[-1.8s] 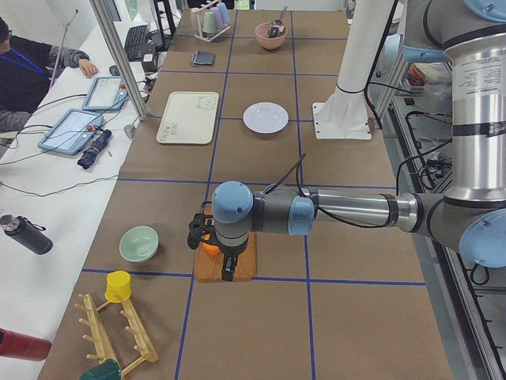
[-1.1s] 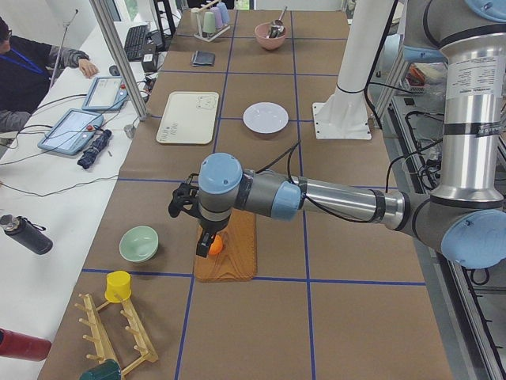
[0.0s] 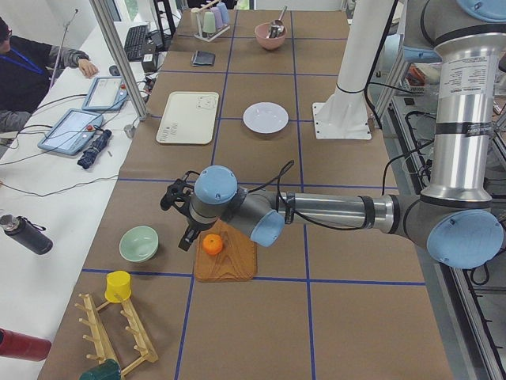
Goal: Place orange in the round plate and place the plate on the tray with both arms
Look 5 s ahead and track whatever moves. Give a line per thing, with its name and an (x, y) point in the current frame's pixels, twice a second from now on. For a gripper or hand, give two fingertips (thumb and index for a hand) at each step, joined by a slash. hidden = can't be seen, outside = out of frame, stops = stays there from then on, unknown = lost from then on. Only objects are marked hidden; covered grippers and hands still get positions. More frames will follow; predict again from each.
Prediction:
orange: (212, 245) (212, 245) (212, 245) (212, 243) (212, 234) (212, 225) (216, 207) (230, 173) (243, 138) (255, 111) (260, 114)
hand on the left: outside outside outside outside outside outside outside outside outside (35, 73)/(40, 78) (45, 64)/(50, 69)
robot's left gripper: (187, 244)/(203, 220) (200, 248)/(210, 225) (207, 250)/(216, 229) (211, 251)/(219, 231) (209, 254)/(218, 234) (210, 247)/(217, 232) (207, 213)/(214, 198) (214, 161)/(217, 148) (240, 127)/(239, 118) (259, 117)/(256, 109) (266, 120)/(264, 112)
robot's right gripper: (236, 8)/(232, 1) (235, 22)/(234, 16) (236, 26)/(235, 20) (236, 26)/(235, 21) (236, 27)/(235, 21) (237, 27)/(236, 21) (237, 27)/(236, 21) (235, 28)/(236, 24) (235, 31)/(237, 29) stops

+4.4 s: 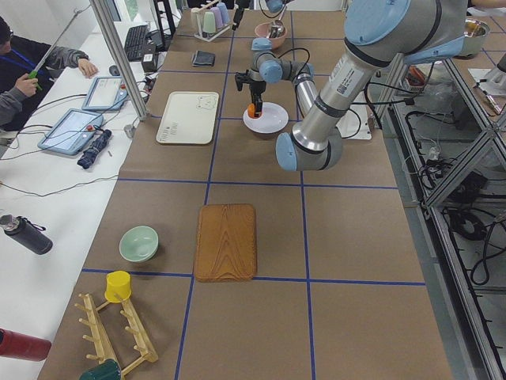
orange: (254, 111) (259, 113) (264, 116) hidden hidden hidden hidden (265, 116) stops
hand on the left: (32, 75)/(38, 80) (43, 66)/(48, 71) (54, 57)/(58, 61) (65, 55)/(69, 59) (76, 56)/(81, 60) (82, 58)/(86, 62) (60, 65)/(65, 71) (49, 70)/(54, 78) (50, 75)/(55, 82) (50, 80)/(56, 85) (47, 81)/(53, 85)
hand on the right: (84, 73)/(89, 78) (84, 73)/(89, 78) (84, 73)/(89, 78) (74, 71)/(77, 76) (60, 69)/(60, 74) (50, 67)/(46, 71) (52, 63)/(49, 67) (52, 61)/(49, 64) (49, 61)/(45, 64) (46, 60)/(42, 64) (43, 60)/(40, 63)
robot's left gripper: (255, 118)/(253, 110) (266, 119)/(264, 111) (266, 121)/(264, 113) (264, 120)/(264, 109) (241, 133)/(244, 120) (206, 171)/(217, 156) (198, 231)/(210, 209) (208, 279)/(215, 250) (217, 289)/(223, 259) stops
robot's right gripper: (235, 32)/(237, 30) (235, 32)/(237, 30) (235, 32)/(237, 30) (236, 32)/(238, 32) (235, 36)/(240, 38) (239, 51)/(245, 55) (253, 69)/(259, 74) (275, 87)/(281, 93) (278, 101)/(284, 106) (278, 106)/(283, 109) (276, 110)/(280, 112)

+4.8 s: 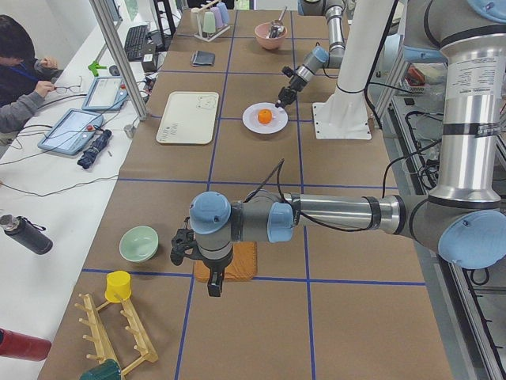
orange: (265, 116) (263, 117) (261, 117) (250, 116) (236, 114) (213, 110) (190, 106) (177, 106) (176, 112) (177, 114) (179, 114)
white round plate: (266, 118) (264, 119) (262, 119) (254, 115) (242, 111) (219, 108) (196, 105) (183, 106) (181, 112) (181, 115) (183, 116)
hand on the left: (51, 83)/(56, 88) (41, 76)/(47, 80) (32, 69)/(37, 73) stops
robot's left gripper: (218, 290)/(224, 260) (219, 291)/(224, 260) (219, 291)/(224, 260) (219, 290)/(224, 260) (225, 289)/(229, 259) (233, 287)/(236, 257) stops
robot's right gripper: (277, 108)/(281, 110) (275, 112)/(278, 113) (272, 112)/(274, 113) (265, 106)/(266, 107) (256, 96)/(256, 97) (236, 81)/(236, 81) (208, 88)/(208, 89) (195, 99)/(196, 100) (196, 102)/(198, 103) (206, 103)/(213, 108) (211, 101)/(219, 101)

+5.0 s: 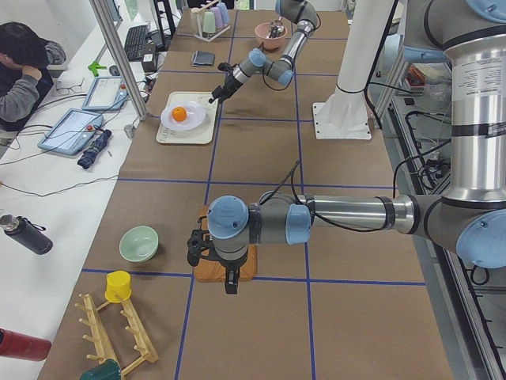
hand on the left: (31, 66)/(37, 70) (30, 66)/(36, 70) (29, 66)/(35, 70) (28, 66)/(34, 70) (28, 70)/(34, 74) (29, 74)/(34, 79) (31, 78)/(35, 83) (50, 81)/(55, 84) (46, 77)/(52, 81) (36, 65)/(42, 68) (20, 43)/(26, 44)
hand on the right: outside outside outside outside outside outside (38, 43)/(37, 32) (32, 32)/(28, 20) (26, 33)/(25, 20) (22, 33)/(22, 20) (20, 31)/(18, 21)
robot's left gripper: (233, 286)/(237, 256) (236, 288)/(239, 258) (242, 282)/(244, 251) stops
robot's right gripper: (211, 102)/(220, 102) (215, 75)/(218, 68) (220, 31)/(218, 23) (233, 3)/outside (252, 5)/outside (258, 8)/(256, 1) (259, 8)/(257, 1) (256, 6)/outside stops

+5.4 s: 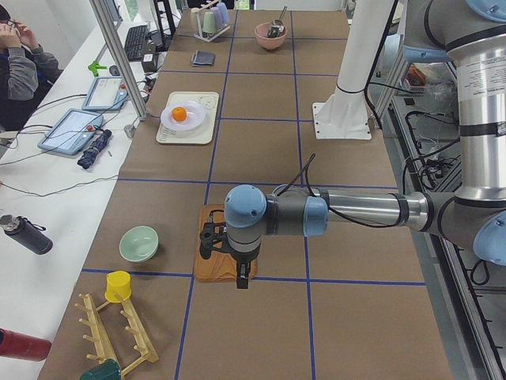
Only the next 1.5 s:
hand on the left: (8, 26)/(13, 25) (15, 27)/(20, 23) (37, 39)/(43, 38) (72, 59)/(78, 63)
hand on the right: (17, 30)/(15, 22) (22, 29)/(19, 22) (21, 33)/(19, 26) (16, 41)/(16, 33)

